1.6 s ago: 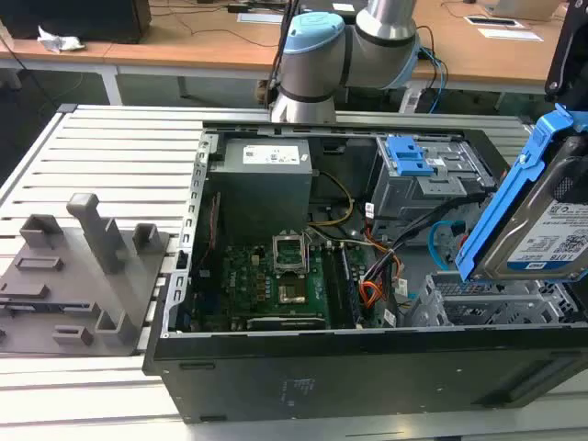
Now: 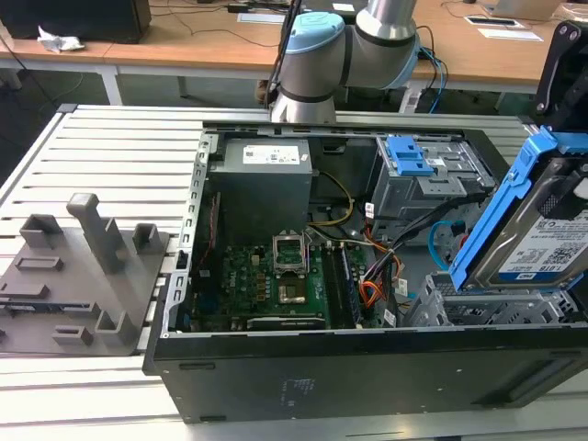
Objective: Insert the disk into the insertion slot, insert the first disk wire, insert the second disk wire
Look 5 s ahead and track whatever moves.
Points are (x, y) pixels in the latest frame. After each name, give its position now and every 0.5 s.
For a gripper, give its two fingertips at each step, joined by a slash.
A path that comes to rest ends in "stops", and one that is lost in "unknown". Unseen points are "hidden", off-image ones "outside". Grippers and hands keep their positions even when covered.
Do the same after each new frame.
hard disk in blue caddy: (548, 217) (547, 218) (546, 220) (545, 221) (545, 222) (544, 222) (542, 224) (541, 226) (540, 229) (538, 227) (533, 222)
gripper: (535, 184)/(554, 209) (533, 186)/(552, 211) (532, 187)/(551, 212) (531, 188)/(550, 213) (531, 189)/(549, 214) (530, 191)/(548, 216) (528, 192)/(547, 217) (526, 195)/(545, 220) (526, 198)/(543, 223) (523, 197)/(540, 221) (515, 188)/(531, 211)

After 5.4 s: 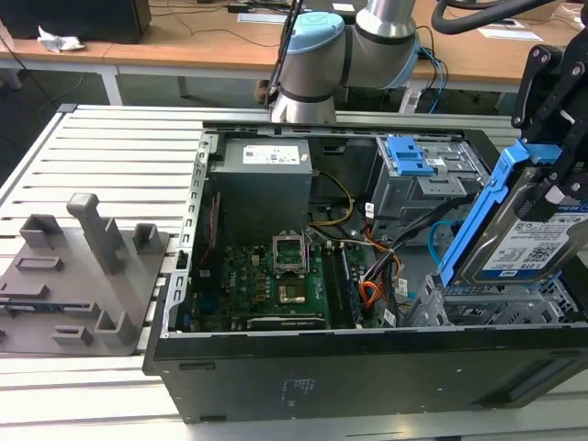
hard disk in blue caddy: (530, 219) (528, 221) (526, 224) (523, 229) (520, 232) (519, 235) (517, 238) (515, 240) (513, 244) (510, 247) (508, 251)
gripper: (514, 189)/(530, 212) (512, 192)/(528, 215) (510, 195)/(526, 218) (507, 199)/(522, 222) (505, 199)/(520, 222) (504, 201)/(518, 223) (499, 209)/(513, 231) (497, 212)/(510, 234) (494, 216)/(507, 238) (492, 219)/(505, 241) (490, 223)/(502, 244)

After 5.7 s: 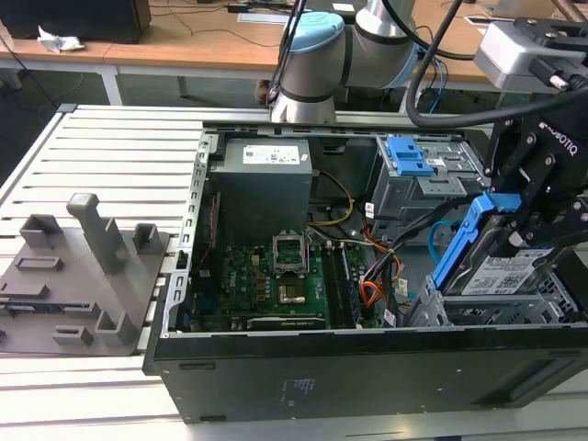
hard disk in blue caddy: (504, 255) (494, 273) (484, 291) (473, 309) stops
gripper: (487, 226)/(500, 248) (486, 223)/(502, 251) (486, 224)/(501, 251) (492, 237)/(493, 239) (492, 238)/(493, 238) (492, 238)/(492, 239) (499, 238)/(499, 238) (499, 240)/(499, 241) (497, 243)/(497, 243) (494, 247)/(495, 247) (492, 250)/(492, 251)

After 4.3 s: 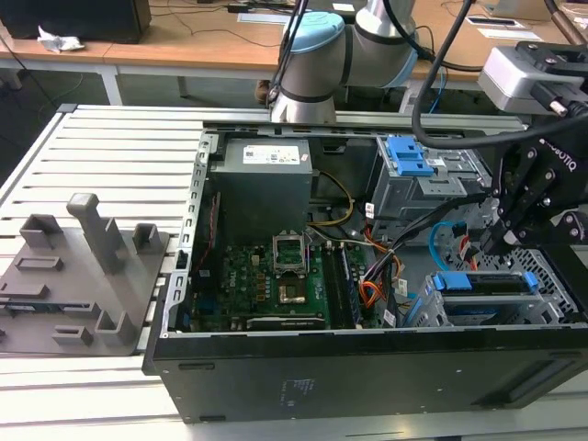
gripper: (495, 245)/(496, 245) (493, 249)/(493, 250) (492, 251)/(492, 252) (492, 252)/(492, 252) (492, 252)/(492, 252) (492, 252)/(492, 252) (489, 247)/(495, 257) (488, 244)/(497, 260) (492, 242)/(502, 258) (491, 235)/(499, 251) (485, 224)/(493, 239)

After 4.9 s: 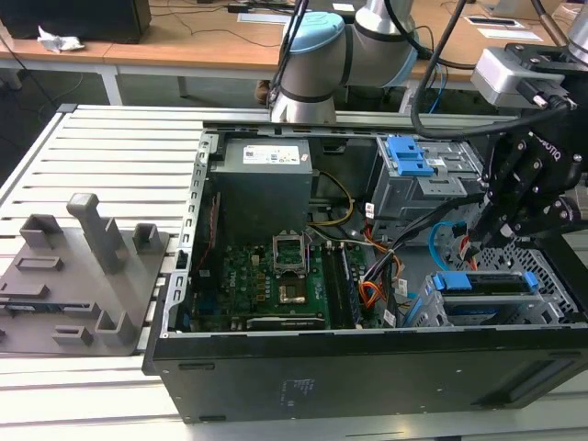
gripper: (486, 226)/(494, 241) (481, 219)/(490, 233) (479, 215)/(487, 229) (480, 215)/(488, 229) (478, 216)/(485, 230) (476, 219)/(483, 232) (475, 222)/(482, 235) (477, 226)/(479, 230) (477, 226)/(479, 230) (482, 226)/(484, 230) (486, 232)/(488, 236)

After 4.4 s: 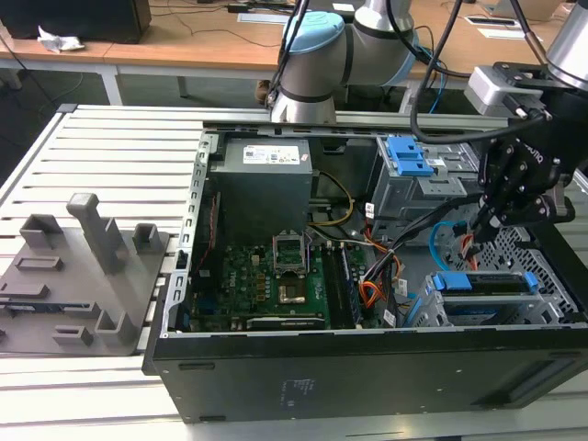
red-orange disk power wire with black connector: (471, 250) (473, 252) (475, 255) (476, 257) (478, 259) (480, 260) (481, 262) (481, 263) stops
gripper: (480, 226)/(482, 230) (485, 231)/(487, 234) (488, 235)/(490, 239) (491, 242)/(493, 246) (494, 247)/(497, 251) (497, 252)/(499, 256) (498, 254)/(500, 258) (497, 257)/(499, 261) (497, 258)/(500, 263) (500, 259)/(503, 263) (503, 261)/(505, 265)

